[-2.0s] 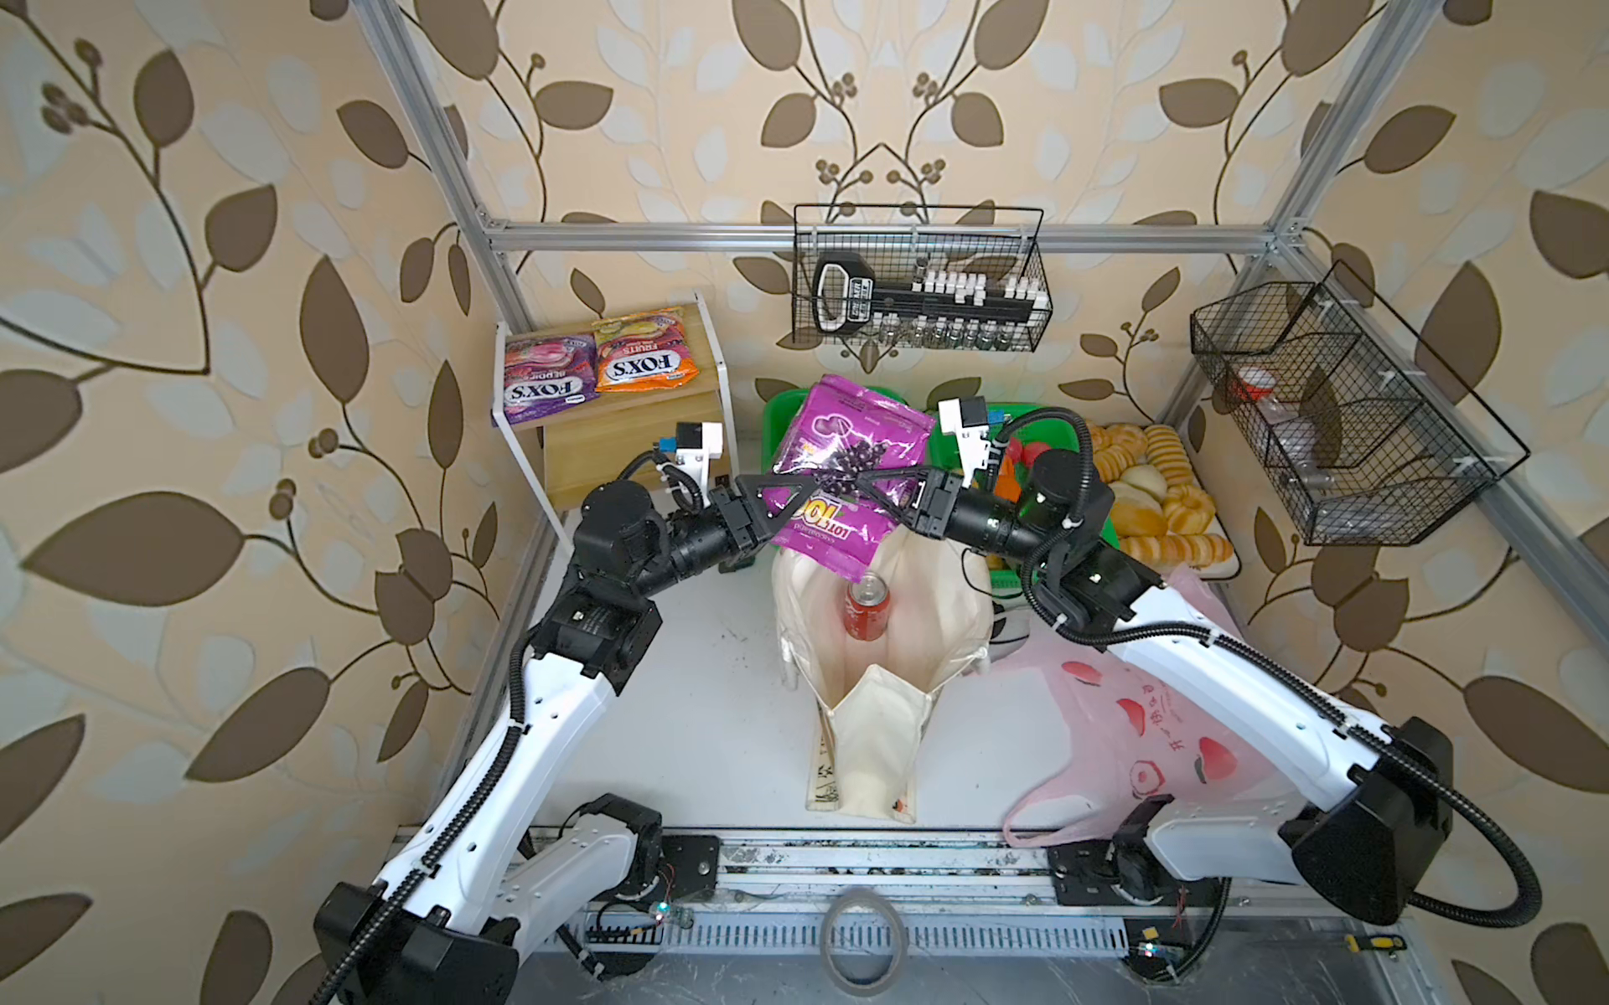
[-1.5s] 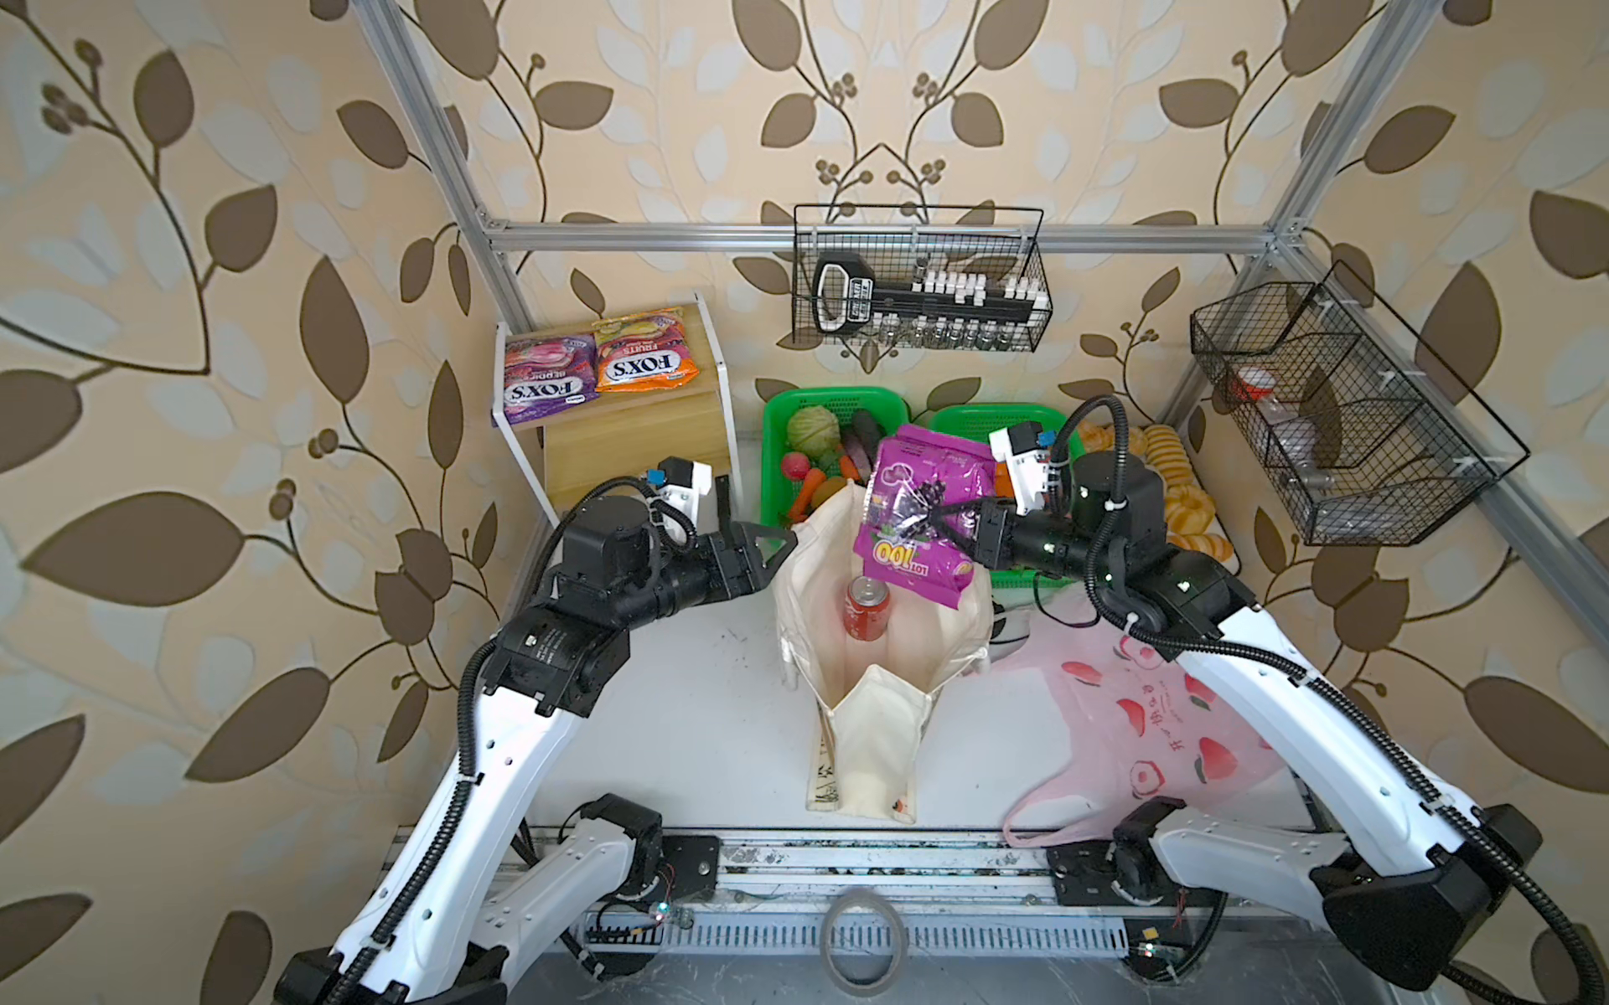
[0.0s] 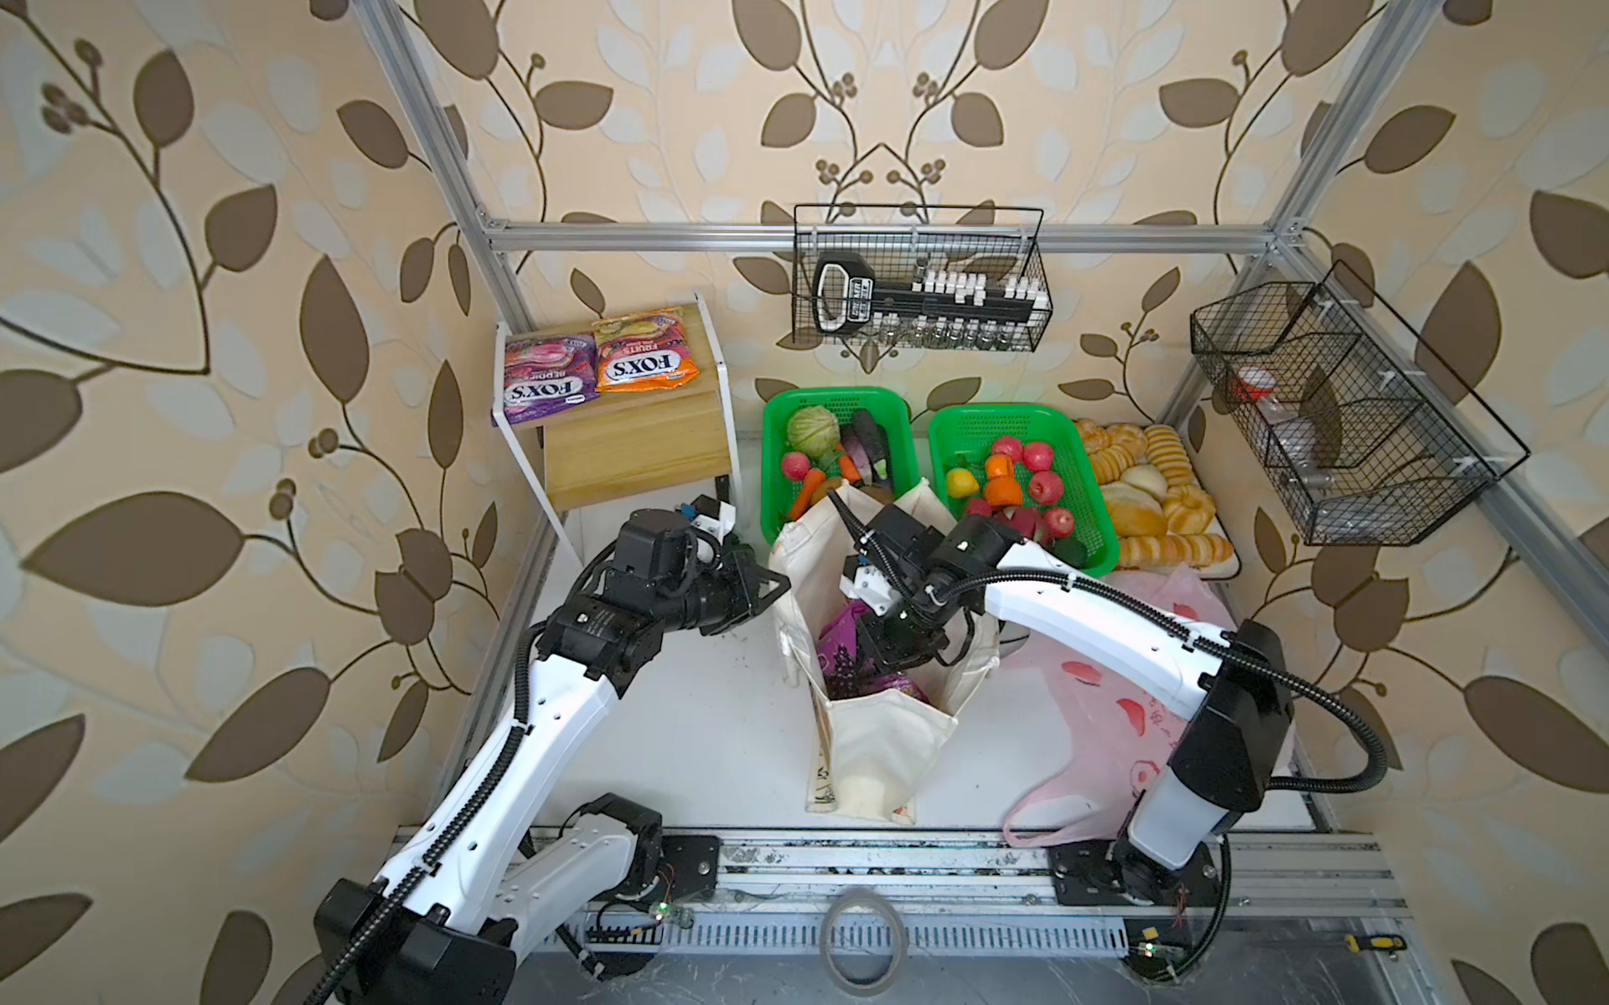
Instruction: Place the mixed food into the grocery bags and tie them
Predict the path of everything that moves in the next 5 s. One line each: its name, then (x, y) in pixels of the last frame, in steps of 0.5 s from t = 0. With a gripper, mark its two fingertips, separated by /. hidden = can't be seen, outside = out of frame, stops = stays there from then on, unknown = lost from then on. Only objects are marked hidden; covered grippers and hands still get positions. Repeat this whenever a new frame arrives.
left gripper: (789, 580)/(784, 590) (784, 578)/(779, 588) (784, 545)/(779, 555) (671, 408)/(672, 429) (616, 322)/(623, 347) (596, 342)/(601, 367) (606, 334)/(611, 362) (617, 337)/(619, 359) (629, 347)/(629, 359) (636, 349)/(635, 359) (642, 349)/(641, 359)
right gripper: (862, 658)/(870, 666) (857, 651)/(872, 663) (928, 559)/(974, 611) (956, 511)/(983, 567) stops

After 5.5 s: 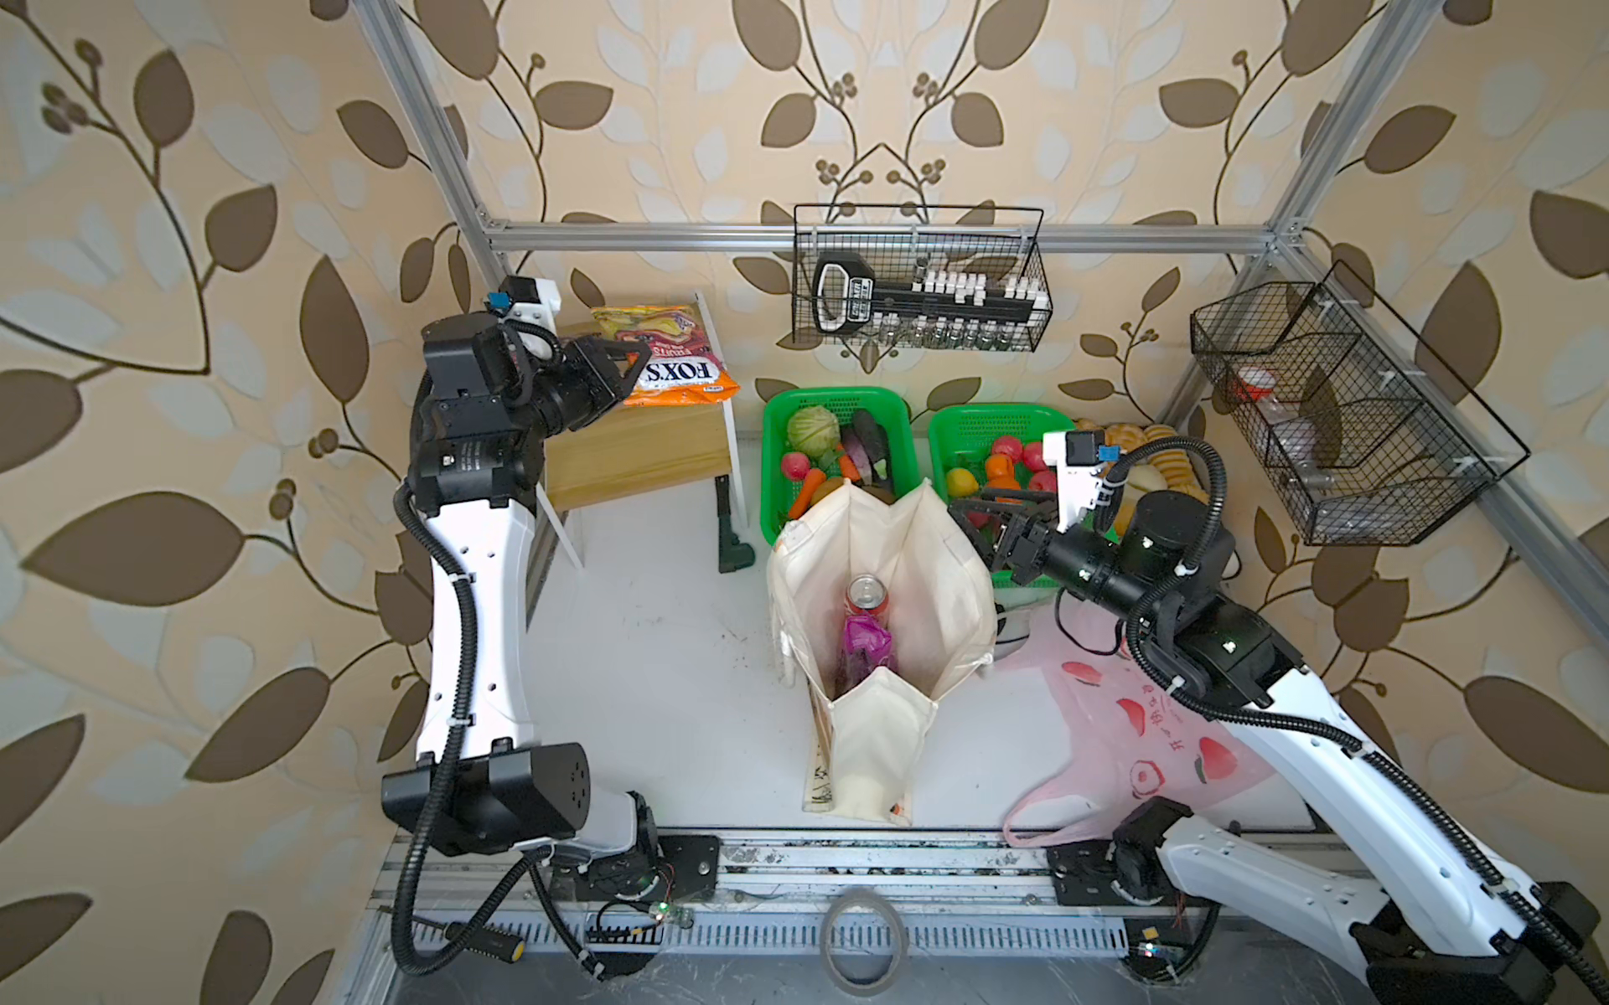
purple snack pouch: (865, 651) (865, 651) hidden hidden hidden (862, 656) (861, 658) (849, 656) (808, 656) (771, 652) (699, 646)
orange Fox's candy packet: (664, 357) (816, 531) (870, 619) (894, 647) (915, 660) (925, 664) (921, 667) (907, 671) (864, 671) (825, 669) (751, 664)
cream canvas tote bag: (877, 638) (877, 638) (879, 638) (893, 640) (899, 641) (897, 641) (888, 639) (863, 633) (817, 633) (768, 635) (684, 633)
red drink can: (865, 606) hidden hidden hidden hidden (865, 606) (867, 606) (866, 608) (822, 608) (782, 605) (710, 601)
left gripper: (649, 349)/(646, 359) (805, 513)/(802, 523) (869, 600)/(865, 611) (895, 642)/(885, 653) (867, 618)/(857, 634) (814, 568)/(809, 586) (814, 578)/(810, 588) (771, 580)/(769, 593) (719, 592)/(718, 604) (666, 597)/(668, 610) (584, 582)/(587, 594)
right gripper: (960, 502)/(983, 558) (973, 524)/(994, 570) (961, 551)/(994, 589) (949, 568)/(966, 586) (949, 578)/(955, 587) (953, 586)/(958, 593) (952, 585)/(957, 593) (929, 575)/(934, 583) (883, 575)/(888, 583) (832, 575)/(837, 583) (757, 572)/(762, 582)

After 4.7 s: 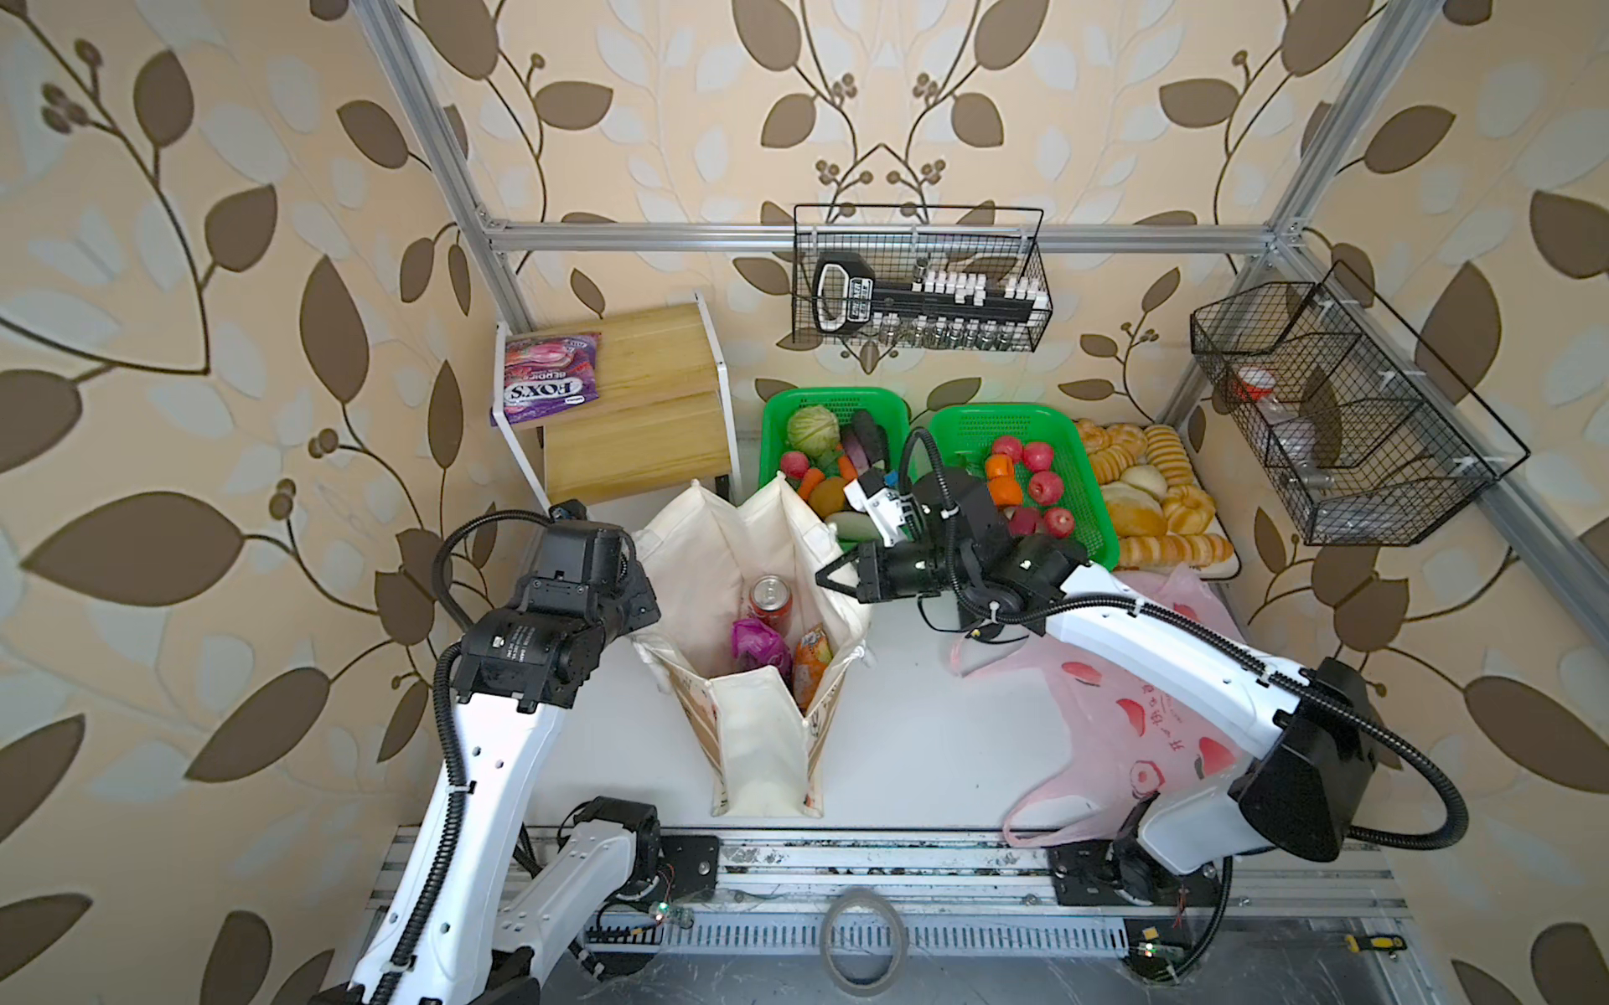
purple snack pouch: (759, 651) (670, 647) (591, 648) (573, 646) (554, 643) stops
orange Fox's candy packet: (812, 668) (719, 662) (636, 658) hidden hidden hidden hidden hidden hidden hidden hidden
cream canvas tote bag: (752, 636) (650, 630) (561, 623) (545, 626) (529, 628) stops
red drink can: (769, 603) (681, 600) (604, 596) (593, 597) stops
left gripper: (649, 598)/(651, 611) (553, 570)/(557, 583) (470, 539)/(476, 552) (453, 529)/(463, 548) (436, 518)/(451, 543) (608, 451)/(617, 490) (861, 524)/(851, 549) (925, 602)/(920, 619) (905, 604)/(900, 622) stops
right gripper: (814, 575)/(820, 583) (723, 572)/(728, 582) (632, 569)/(637, 579) (602, 557)/(607, 569) (573, 546)/(578, 558) (807, 514)/(821, 541) (1024, 593)/(1039, 621) (1059, 674)/(1074, 693) (1047, 690)/(1064, 707) stops

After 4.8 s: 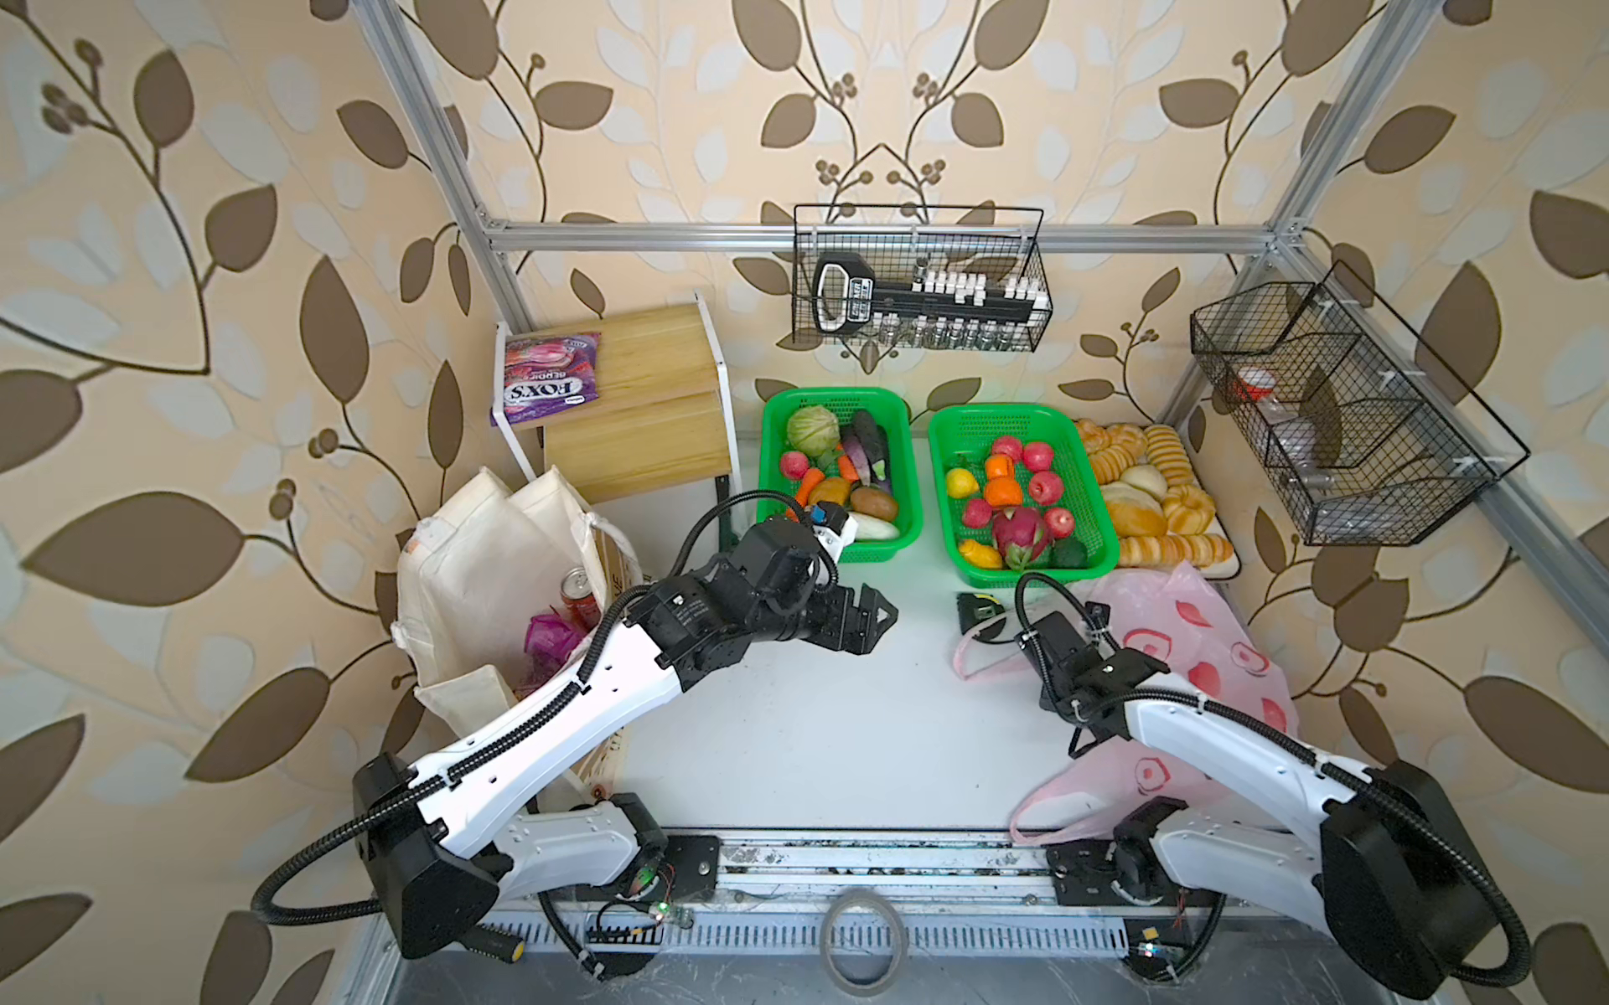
pink plastic bag: (1151, 701) (1149, 701) (1124, 706) (1058, 706) (1055, 705) (1050, 700) (1041, 689) (1031, 679) stops
green vegetable basket: (837, 475) (837, 475) (837, 475) (837, 475) (837, 475) (837, 475) (837, 475) (837, 475) (838, 479) (839, 506) (837, 513)
brown potato: (872, 502) (872, 502) (872, 502) (872, 502) (872, 502) (872, 502) (872, 502) (872, 502) hidden (872, 539) (872, 550)
left gripper: (898, 608)/(893, 623) (895, 608)/(890, 623) (895, 608)/(890, 623) (898, 611)/(893, 626) (894, 612)/(889, 627) (879, 606)/(874, 622) (859, 592)/(852, 616) (860, 533)/(851, 559) (884, 507)/(860, 522) (867, 550)/(846, 563) (878, 533)/(853, 547)
right gripper: (1043, 691)/(1061, 706) (1033, 683)/(1043, 693) (1028, 681)/(1036, 691) (989, 665)/(994, 675) (966, 673)/(972, 686) (971, 673)/(978, 684) (1008, 649)/(1012, 659) (1028, 632)/(1030, 640) (1032, 626)/(1034, 634) (1039, 616)/(1041, 623) (1041, 616)/(1043, 623)

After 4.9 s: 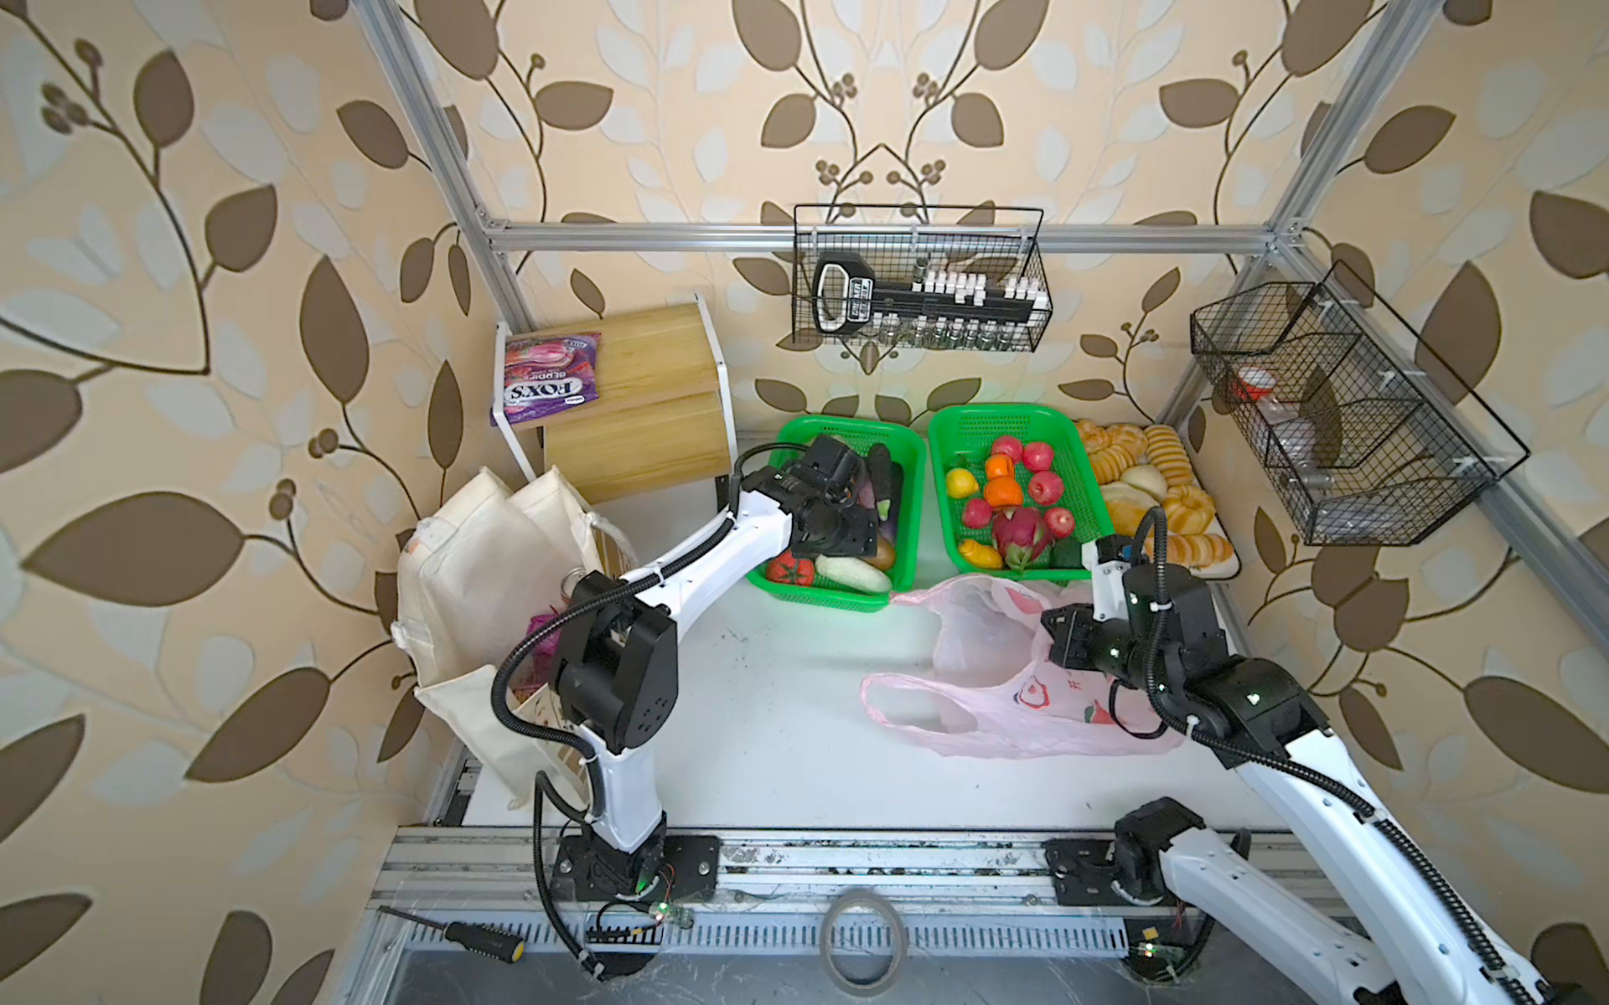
pink plastic bag: (1028, 671) (1028, 671) (1028, 671) (1028, 671) (1021, 667) (995, 660) stops
brown potato: (872, 550) (870, 550) (870, 553) (870, 523) (868, 511) (917, 579) hidden hidden hidden hidden (988, 693)
left gripper: (877, 533)/(852, 548) (885, 533)/(855, 543) (888, 538)/(855, 550) (889, 513)/(859, 528) (884, 513)/(866, 532) (927, 584)/(908, 606) (952, 615)/(929, 638) (963, 618)/(935, 641) (947, 585)/(916, 619) (921, 539)/(886, 572) (878, 473)/(837, 487)
right gripper: (1041, 616)/(1043, 623) (1041, 618)/(1043, 626) (1036, 618)/(1038, 626) (1036, 618)/(1038, 626) (1028, 610)/(1031, 618) (1013, 599)/(1016, 607) (1011, 587)/(1014, 595) (1016, 575)/(1018, 583) (1030, 591)/(1032, 599) (1041, 595)/(1044, 603) (1049, 583)/(1052, 590)

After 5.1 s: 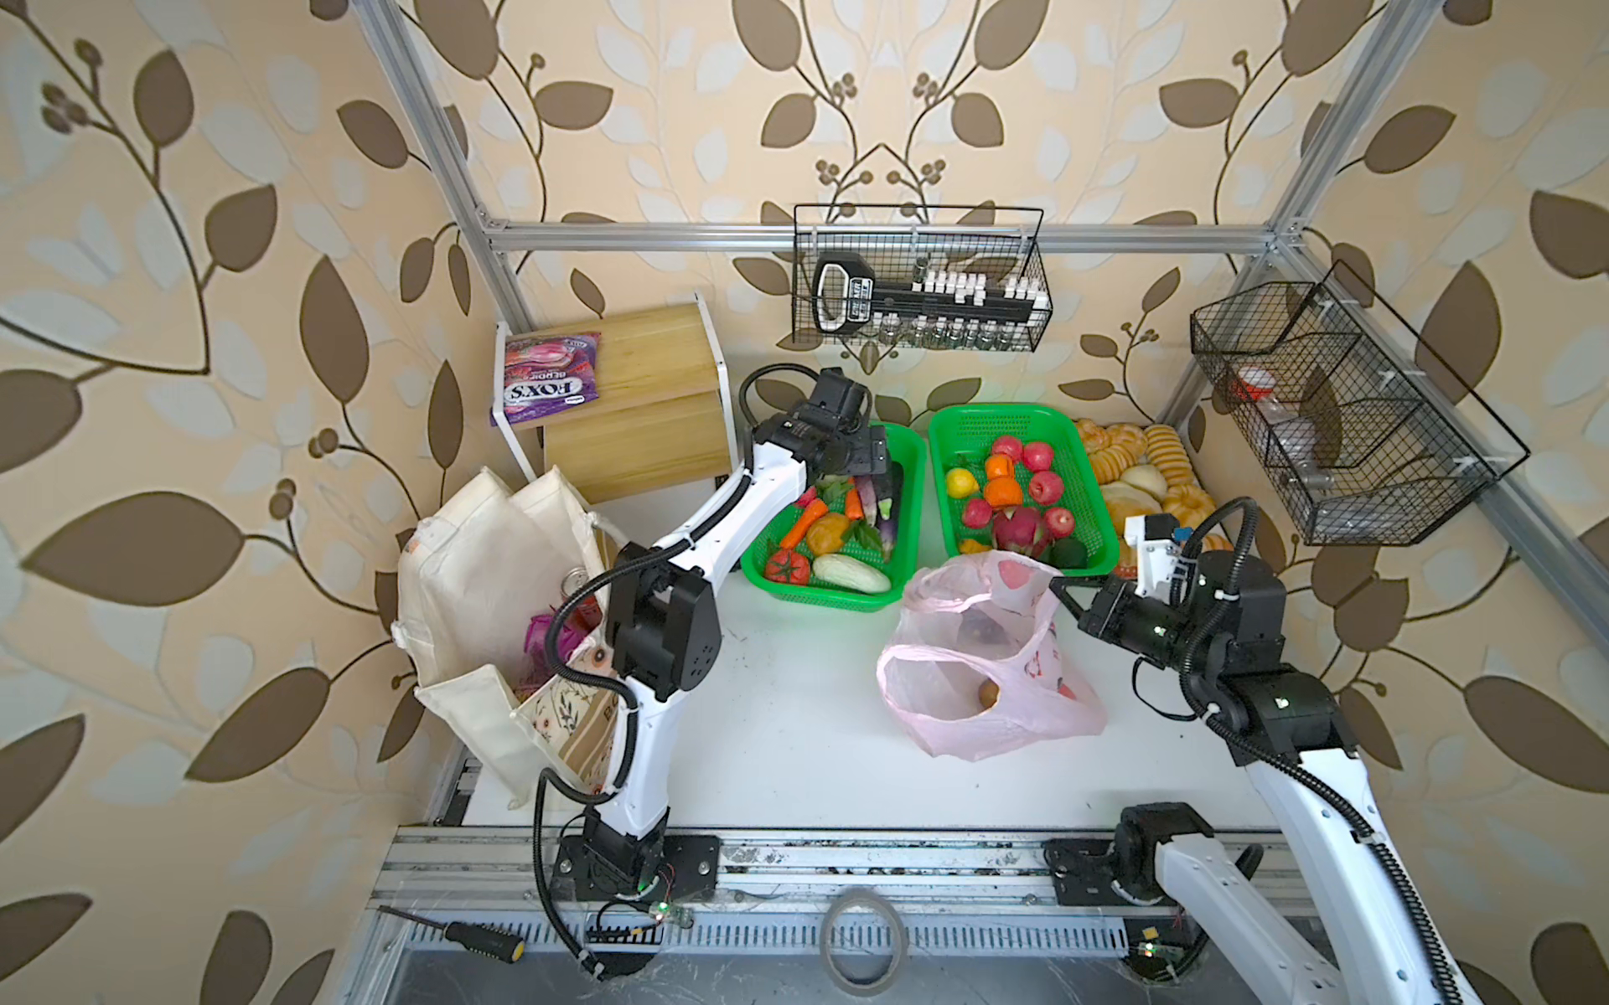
pale green cabbage: (825, 460) (825, 460) (825, 460) (830, 427) (844, 451) (861, 580) (907, 641) (943, 616) (958, 595) hidden hidden
left gripper: (870, 460)/(827, 470) (855, 460)/(807, 465) (852, 462)/(807, 465) (856, 423)/(812, 433) (859, 445)/(833, 462) (870, 573)/(855, 592) (910, 628)/(896, 651) (953, 611)/(938, 626) (970, 592)/(949, 619) stops
right gripper: (1051, 580)/(1053, 588) (1051, 580)/(1053, 588) (1051, 578)/(1053, 585) (1054, 578)/(1057, 585) (1056, 577)/(1058, 585) (1056, 576)/(1058, 583) (1054, 575)/(1057, 582) (1051, 573)/(1053, 580) (1055, 577)/(1057, 584) (1077, 582)/(1080, 590) (1091, 585)/(1094, 593)

